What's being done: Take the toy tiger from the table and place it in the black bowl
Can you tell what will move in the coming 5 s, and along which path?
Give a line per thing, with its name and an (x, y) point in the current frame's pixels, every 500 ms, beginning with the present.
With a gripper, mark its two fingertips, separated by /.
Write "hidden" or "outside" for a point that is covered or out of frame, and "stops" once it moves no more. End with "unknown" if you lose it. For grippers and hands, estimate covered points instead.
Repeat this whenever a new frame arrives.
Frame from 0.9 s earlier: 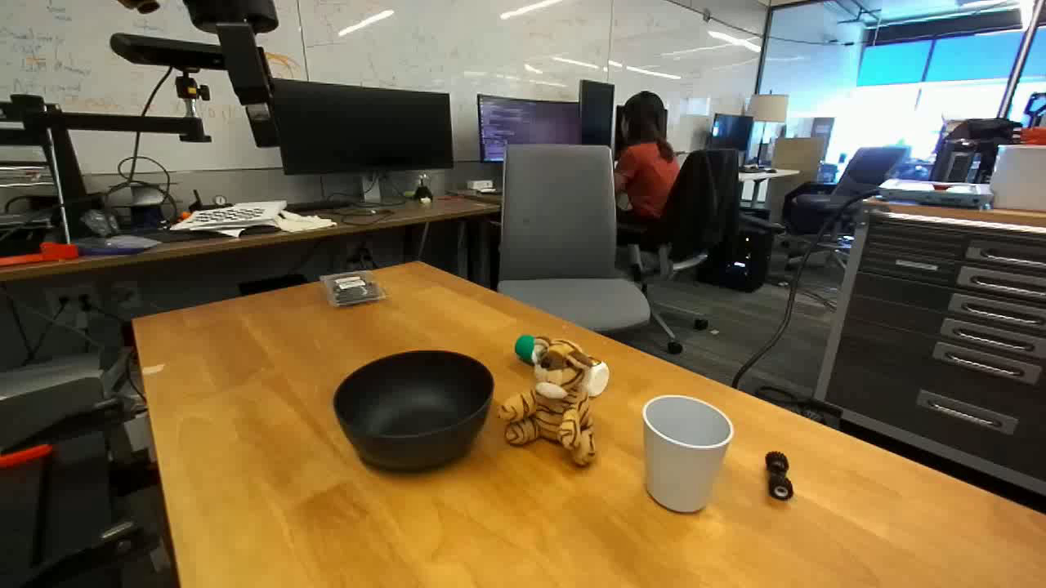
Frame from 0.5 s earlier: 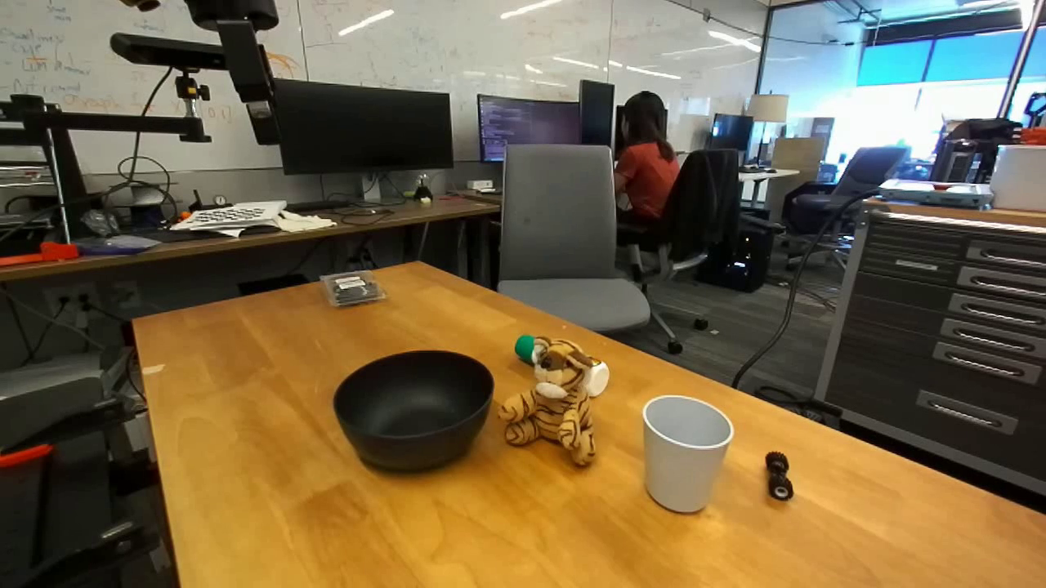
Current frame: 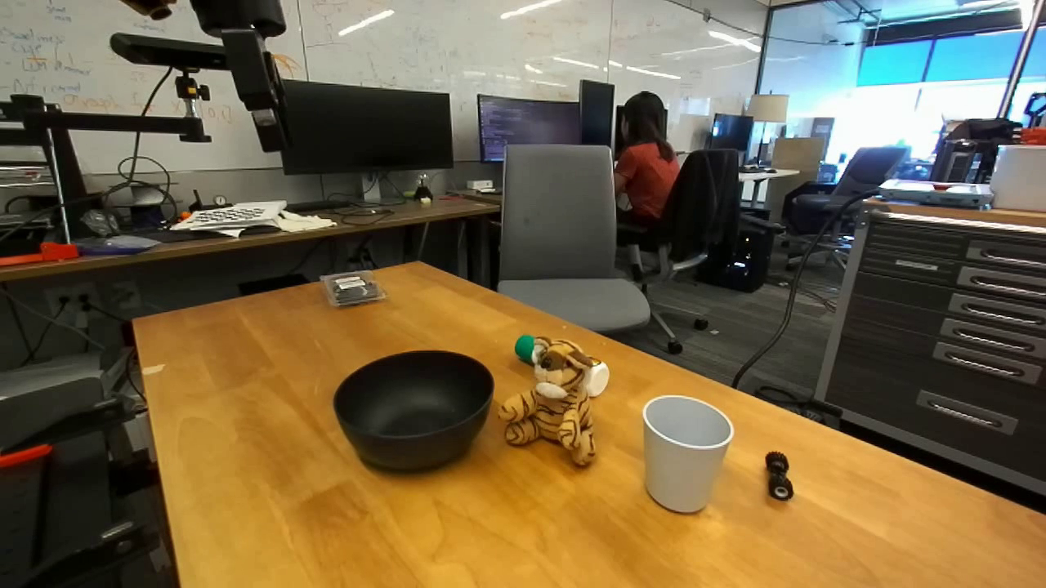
plush toy tiger: (552, 403) (552, 403) (552, 403) (552, 403) (552, 403) (552, 403) (552, 403) (552, 404) (548, 408) (547, 387) (524, 320)
gripper: (278, 150)/(286, 149) (356, 159)/(376, 152) (436, 198)/(472, 184) (483, 244)/(527, 223) (521, 279)/(564, 257) (544, 323)/(587, 300) (525, 353)/(568, 333) (519, 368)/(559, 350) (525, 372)/(539, 366) (529, 358)/(531, 357) (524, 273)/(526, 272)

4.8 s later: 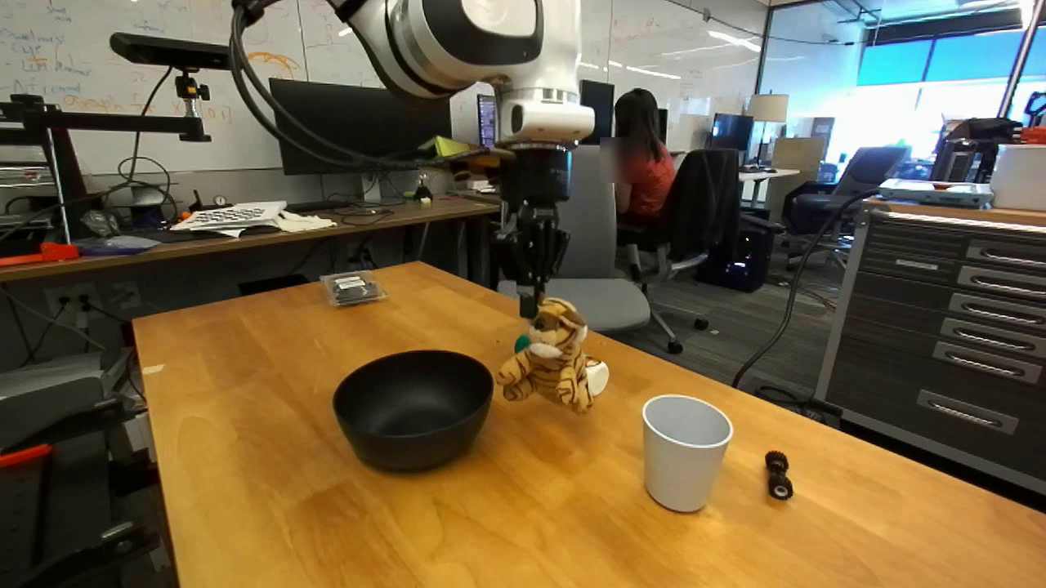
plush toy tiger: (549, 358) (485, 264) (444, 263) (424, 304) (421, 339) (418, 374) (416, 388) stops
gripper: (532, 318)/(534, 317) (479, 216)/(481, 216) (421, 198)/(423, 198) (399, 274)/(401, 274) (399, 321)/(400, 320) (396, 341)/(397, 340) (393, 349)/(395, 348) (390, 347)/(401, 335) (402, 317)/(416, 303) (419, 272)/(439, 259) (426, 242)/(461, 228)

